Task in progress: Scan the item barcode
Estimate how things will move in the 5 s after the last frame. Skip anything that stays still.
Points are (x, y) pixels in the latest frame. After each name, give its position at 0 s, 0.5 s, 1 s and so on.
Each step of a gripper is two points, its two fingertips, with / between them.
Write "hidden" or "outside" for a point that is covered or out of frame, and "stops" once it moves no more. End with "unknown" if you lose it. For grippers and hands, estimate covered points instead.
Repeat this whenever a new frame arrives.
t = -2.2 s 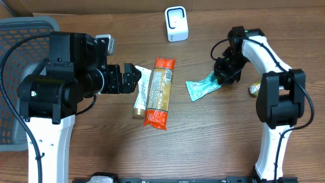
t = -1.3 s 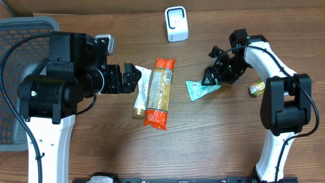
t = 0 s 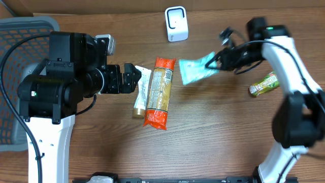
teal snack pouch: (197, 69) (210, 60) (215, 42) (206, 1) hidden (178, 9) (179, 9) (179, 10) (181, 8) (205, 14) (256, 46)
robot's right gripper: (207, 66)/(208, 66) (231, 58)/(231, 58) (223, 44)/(223, 44) outside outside (180, 8)/(180, 8) (182, 8)/(182, 8) (182, 10)/(182, 10) (183, 10)/(183, 10) (225, 13)/(225, 13) (272, 50)/(272, 50)

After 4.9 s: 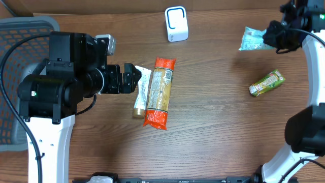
teal snack pouch: (254, 40) (261, 63) (257, 60) stops
orange-ended spaghetti pack: (160, 93) (160, 93) (160, 93) (160, 93) (160, 93) (159, 93) (168, 96) (177, 98) (182, 100) (188, 101) (191, 100)
robot's right gripper: (267, 41)/(267, 41) (268, 60)/(277, 66) (259, 47)/(277, 59) (187, 64)/(205, 67) (162, 90)/(176, 92) (159, 96)/(169, 98) (165, 99)/(166, 99) (201, 97)/(202, 97) (177, 115)/(191, 106) (182, 100)/(204, 92) (185, 114)/(204, 105)

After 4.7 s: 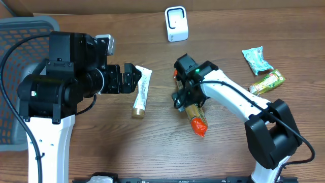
orange-ended spaghetti pack: (190, 102) (192, 98) (195, 95) (192, 98) (187, 102) (184, 107) (188, 95) (193, 82) (197, 70) (198, 60) (199, 39)
robot's right gripper: (180, 108)/(200, 98) (191, 109)/(199, 107) (193, 106)/(197, 105) (195, 106)/(199, 105) (190, 116)/(200, 109) (181, 119)/(198, 109) (187, 117)/(195, 113) (185, 113)/(188, 112) (194, 85)/(194, 85) (195, 81)/(196, 81) (200, 38)/(205, 37)

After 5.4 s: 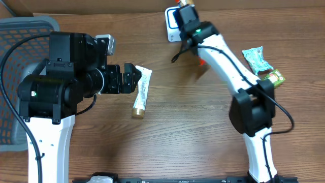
orange-ended spaghetti pack: (192, 29) (193, 19) (194, 22) (191, 30) (220, 40) (268, 49) (263, 66) (266, 66) stops
white tube with gold cap: (142, 91) (142, 91) (142, 91) (142, 91) (142, 91) (142, 91) (142, 91) (142, 91) (142, 91) (142, 91) (149, 92)
robot's right gripper: (197, 35)/(201, 33) (199, 27)/(202, 25) (201, 30)/(204, 27) (201, 30)/(204, 28) (211, 38)/(216, 37) (258, 59)/(260, 62) (258, 61)/(268, 73) (203, 48)/(224, 57) (134, 87)/(153, 84) (140, 93)/(153, 92) (146, 95)/(150, 94)

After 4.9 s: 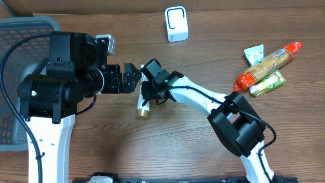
orange-ended spaghetti pack: (268, 67) (268, 67) (268, 67) (268, 67) (268, 67) (268, 67) (270, 70) (271, 72) stops
white tube with gold cap: (145, 91) (164, 96) (165, 95) (166, 94) (168, 93) (172, 95) (188, 101) (190, 109) (181, 114) stops
green snack packet: (267, 83) (267, 83) (267, 83) (267, 83) (267, 84) (268, 84) (270, 87) stops
robot's right gripper: (144, 94)/(151, 93) (166, 98)/(168, 98) (195, 90)/(196, 90) (161, 107)/(178, 101) (163, 88)/(182, 82) (165, 80)/(183, 76) (201, 93)/(222, 91) (186, 111)/(205, 105) (187, 82)/(208, 80) (180, 99)/(199, 97) (175, 125)/(192, 124)

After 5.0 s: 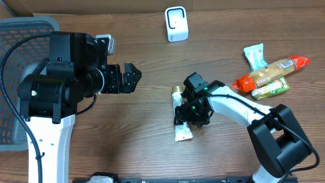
white tube with gold cap: (181, 114) (183, 109) (189, 93) (195, 67) (197, 39) (194, 28) (189, 21) (191, 17) (218, 23) (246, 55) (247, 69)
robot's right gripper: (175, 125)/(192, 124) (180, 124)/(180, 124) (189, 98)/(189, 98) (192, 90)/(192, 90) (197, 58)/(198, 58) (197, 32)/(198, 31) (201, 23)/(201, 22) (197, 29)/(197, 28) (212, 42)/(213, 42) (246, 59)/(246, 59) (243, 62)/(253, 75)

